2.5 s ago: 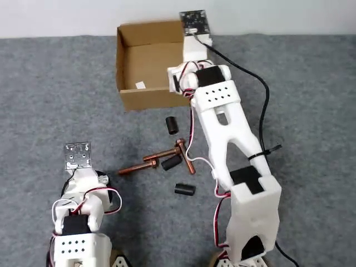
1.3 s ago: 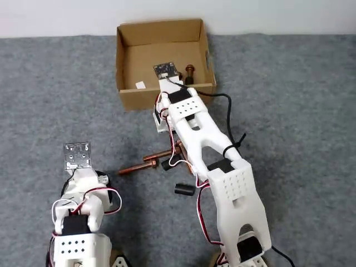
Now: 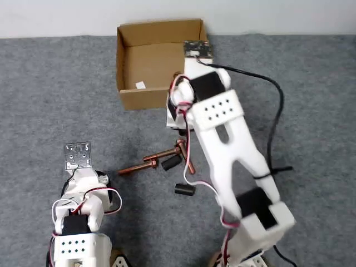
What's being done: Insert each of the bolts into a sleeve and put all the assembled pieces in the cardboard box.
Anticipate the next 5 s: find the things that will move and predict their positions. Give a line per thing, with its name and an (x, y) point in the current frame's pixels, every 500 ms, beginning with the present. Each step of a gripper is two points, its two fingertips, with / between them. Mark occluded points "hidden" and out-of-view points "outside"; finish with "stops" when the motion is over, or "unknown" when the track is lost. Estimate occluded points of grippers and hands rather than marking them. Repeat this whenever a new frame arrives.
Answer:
black sleeve: (182, 130) (208, 153) (238, 166) (251, 172) (251, 171) (251, 171) (251, 171) (251, 172) (251, 172) (253, 171) (223, 173)
copper bolt: (138, 167) (138, 167) (138, 167) (138, 167) (138, 167) (138, 167) (138, 167) (138, 167) (156, 168) (142, 170) (131, 151)
left gripper: (93, 174)/(99, 174) (95, 174)/(101, 174) (98, 175)/(103, 175) (103, 169)/(110, 170) (112, 159)/(118, 164) (127, 155)/(132, 167) (145, 156)/(151, 169) (146, 160)/(150, 176) (159, 161)/(163, 170) (147, 159)/(154, 165) (129, 144)/(137, 145)
right gripper: (177, 131)/(188, 129) (201, 153)/(214, 153) (229, 166)/(244, 169) (244, 171)/(259, 176) (244, 170)/(259, 175) (244, 170)/(259, 175) (244, 170)/(259, 175) (244, 171)/(259, 176) (244, 171)/(259, 176) (244, 170)/(260, 175) (215, 174)/(230, 175)

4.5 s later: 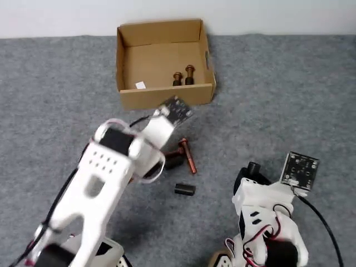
black sleeve: (253, 171) (223, 173) (188, 176) (161, 177) (159, 176) (160, 174) (160, 173) (159, 171) (159, 171) (161, 170) (172, 166)
copper bolt: (142, 170) (131, 151) (125, 138) (134, 140) (141, 144) (145, 149) (147, 152) (149, 155) (156, 166) (162, 168) (172, 164)
left gripper: (147, 159)/(154, 165) (129, 144)/(137, 145) (115, 131)/(129, 132) (120, 133)/(135, 132) (127, 136)/(142, 135) (130, 140)/(146, 140) (133, 143)/(149, 144) (135, 146)/(151, 148) (147, 160)/(162, 166) (148, 159)/(163, 168) (119, 149)/(129, 152)
right gripper: (244, 170)/(260, 175) (215, 174)/(230, 175) (182, 180)/(195, 176) (156, 182)/(168, 174) (154, 181)/(165, 172) (155, 179)/(166, 169) (155, 176)/(166, 166) (154, 174)/(165, 164) (154, 173)/(166, 163) (156, 173)/(168, 162) (165, 168)/(180, 158)

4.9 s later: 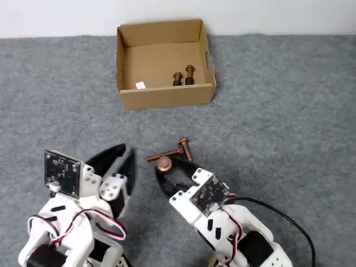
black sleeve: (163, 169) (207, 157) (205, 123) (191, 82) (181, 49) hidden hidden hidden hidden (181, 85) (181, 85)
copper bolt: (164, 166) (207, 155) (205, 120) (192, 79) (181, 47) hidden hidden hidden hidden (181, 82) (181, 82)
copper bolt with black sleeve: (190, 78) (190, 78) hidden hidden hidden hidden hidden hidden hidden (201, 78) (201, 78)
left gripper: (123, 146)/(134, 149) (100, 162)/(107, 163) (96, 167)/(102, 167) (97, 168)/(103, 169) (97, 170)/(103, 170) (97, 170)/(103, 170) (97, 170)/(103, 170) (96, 170)/(102, 170) (95, 170)/(101, 170) (91, 168)/(97, 169) (90, 168)/(96, 169)
right gripper: (157, 171)/(171, 160) (199, 156)/(215, 153) (196, 121)/(213, 119) (183, 81)/(199, 79) (172, 53)/(188, 52) (175, 77)/(188, 76) (177, 92)/(189, 89) (178, 104)/(191, 100) (180, 116)/(193, 111) (185, 163)/(194, 154) (183, 190)/(190, 178)

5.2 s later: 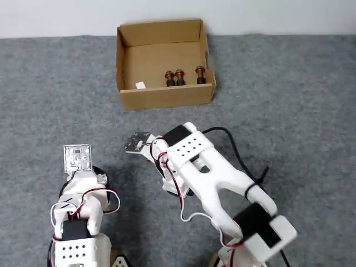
black sleeve: (185, 190) hidden hidden hidden hidden (259, 177) stops
copper bolt: (165, 155) hidden (165, 155) (165, 155) (165, 155) (165, 155) (165, 155) (165, 155) (167, 157) (170, 157) (173, 155)
left gripper: (90, 168)/(96, 169) (90, 168)/(96, 169) (90, 168)/(96, 169) (96, 159)/(102, 160) (111, 150)/(117, 154) (128, 143)/(134, 151) (151, 143)/(158, 152) (164, 145)/(170, 154) (169, 147)/(174, 158) (172, 148)/(177, 158) (175, 148)/(180, 158)
right gripper: (181, 195)/(187, 181) (183, 196)/(187, 184) (196, 182)/(202, 173) (237, 165)/(248, 163) (247, 168)/(262, 169) (249, 175)/(265, 179) (250, 177)/(268, 181) stops

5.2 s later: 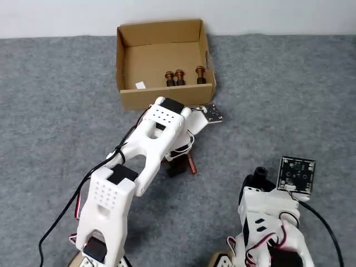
black sleeve: (260, 176) (256, 175) (255, 175) (246, 175) (223, 176) (200, 182) (176, 188) (168, 191) (166, 196) stops
copper bolt: (175, 154) (177, 151) (168, 140) (152, 138) (144, 142) (143, 153) (141, 165) (148, 170) (153, 175) (156, 180) (159, 185)
left gripper: (176, 147)/(181, 157) (178, 145)/(185, 151) (169, 131)/(176, 136) (150, 129)/(159, 133) (139, 134)/(151, 137) (134, 146)/(148, 147) (128, 158)/(145, 158) (134, 163)/(151, 163) (140, 167)/(156, 168) (143, 170)/(159, 173) (147, 176)/(163, 180)
right gripper: (250, 177)/(268, 181) (246, 177)/(264, 180) (246, 177)/(263, 180) (237, 177)/(254, 179) (215, 180)/(231, 178) (193, 187)/(207, 182) (170, 194)/(183, 185) (162, 197)/(175, 187) (159, 202)/(172, 190) stops

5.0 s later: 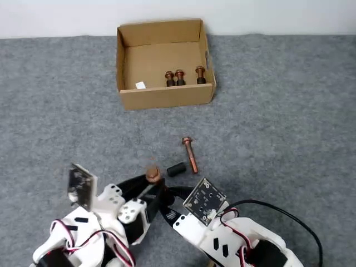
black sleeve: (166, 197) (165, 199) (168, 197) (174, 192) (194, 159) (199, 99) (189, 56) hidden hidden hidden hidden
copper bolt: (159, 185) (160, 193) (167, 193) (174, 190) (194, 156) (199, 97) (190, 59) (193, 70) (189, 78) hidden hidden
left gripper: (147, 176)/(163, 180) (150, 187)/(165, 193) (153, 186)/(172, 196) (128, 168)/(145, 175) (98, 156)/(104, 157) (100, 162)/(105, 163) (102, 168)/(107, 169) (102, 169)/(108, 170) (102, 169)/(108, 170) (94, 169)/(99, 170) (86, 168)/(92, 168)
right gripper: (161, 202)/(172, 190) (160, 203)/(171, 192) (162, 201)/(174, 189) (167, 195)/(180, 185) (186, 160)/(202, 156) (190, 101)/(207, 101) (182, 63)/(198, 63) (187, 74)/(200, 73) (184, 82)/(199, 81) (182, 92)/(196, 89) (180, 118)/(192, 111)

